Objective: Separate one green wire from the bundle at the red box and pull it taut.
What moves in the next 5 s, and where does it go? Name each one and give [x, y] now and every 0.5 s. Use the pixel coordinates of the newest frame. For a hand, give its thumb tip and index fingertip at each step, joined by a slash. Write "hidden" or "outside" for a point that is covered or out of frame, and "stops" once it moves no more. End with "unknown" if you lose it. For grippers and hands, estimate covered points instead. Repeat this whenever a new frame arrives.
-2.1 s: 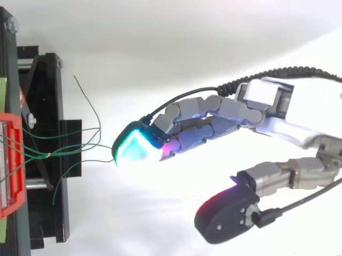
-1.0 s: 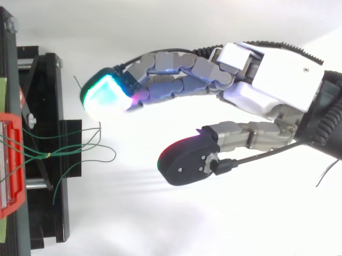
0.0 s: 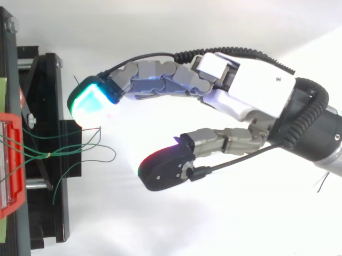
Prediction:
bundle of green wires: [60, 148] [60, 148] [60, 148] [60, 148] [61, 151] [63, 152] [66, 153] [72, 154] [72, 152] [71, 155] [72, 161]
robot hand: [137, 169]/[79, 123] [121, 175]/[67, 131] [104, 182]/[55, 139] [90, 190]/[45, 148] [86, 202]/[42, 159] [79, 206]/[40, 165] [73, 199]/[46, 169] [64, 196]/[48, 177] [57, 190]/[43, 177] [52, 188]/[42, 181] [52, 189]/[43, 187]

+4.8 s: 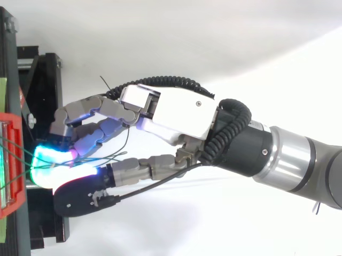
bundle of green wires: [72, 159] [72, 163] [73, 164] [74, 165] [75, 166] [75, 166] [75, 166] [75, 167] [75, 167] [75, 167] [78, 170]
robot hand: [54, 195]/[42, 186] [48, 181]/[44, 190] [50, 191]/[43, 191] [51, 201]/[41, 192] [49, 206]/[40, 195] [40, 192]/[39, 196] [42, 201]/[39, 196] [37, 188]/[38, 197] [42, 197]/[40, 196] [45, 203]/[42, 197] [43, 192]/[50, 199]

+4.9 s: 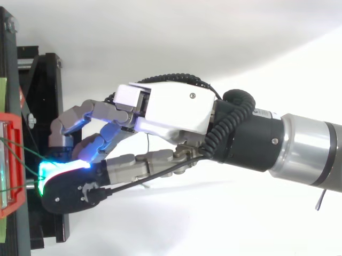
bundle of green wires: [77, 170] [78, 168] [79, 167] [79, 163] [82, 160] [89, 154] [92, 150] [91, 149] [92, 148] [93, 150] [95, 155]
robot hand: [42, 192]/[50, 199] [47, 190]/[53, 197] [51, 188]/[56, 194] [62, 200]/[59, 194] [67, 192]/[66, 190] [75, 184]/[74, 183] [82, 175]/[82, 177] [81, 167]/[87, 173] [80, 163]/[89, 171] [88, 175]/[90, 172] [100, 181]/[95, 170]

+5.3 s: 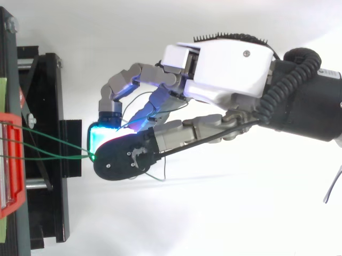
bundle of green wires: [95, 149] [95, 145] [96, 145] [97, 150] [99, 155] [100, 158] [98, 160] [97, 158] [95, 153] [93, 153] [89, 154]
robot hand: [94, 159]/[102, 165] [108, 177]/[104, 161] [96, 153]/[108, 160] [104, 172]/[109, 166] [111, 190]/[110, 173] [99, 184]/[110, 177] [83, 169]/[101, 173] [76, 168]/[92, 167] [76, 174]/[87, 162] [78, 172]/[89, 163] [79, 165]/[93, 166]

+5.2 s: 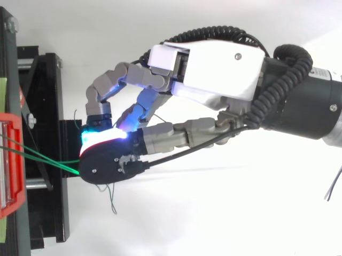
bundle of green wires: [88, 154] [88, 153] [90, 151] [91, 151] [92, 150] [92, 148] [90, 147] [91, 149] [91, 146] [90, 142] [89, 135]
robot hand: [80, 163]/[95, 167] [84, 172]/[95, 167] [87, 177]/[95, 168] [88, 180]/[95, 168] [89, 181]/[93, 167] [90, 180]/[92, 165] [75, 146]/[92, 163] [72, 128]/[93, 166] [77, 132]/[95, 161] [83, 132]/[98, 155] [89, 126]/[100, 146]

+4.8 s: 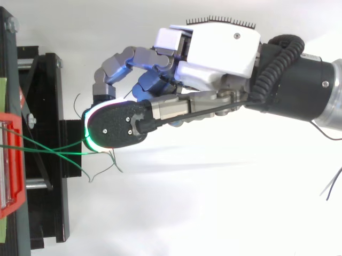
bundle of green wires: [89, 137] [89, 132] [87, 129] [84, 129] [82, 129] [81, 130] [81, 130] [80, 130] [79, 129] [76, 133] [69, 139]
robot hand: [87, 127]/[100, 150] [91, 123]/[100, 140] [87, 81]/[98, 126] [84, 86]/[96, 126] [82, 92]/[93, 125] [84, 103]/[93, 126] [90, 117]/[95, 128] [93, 116]/[97, 126] [91, 93]/[102, 118] [86, 88]/[98, 115] [72, 95]/[86, 116]

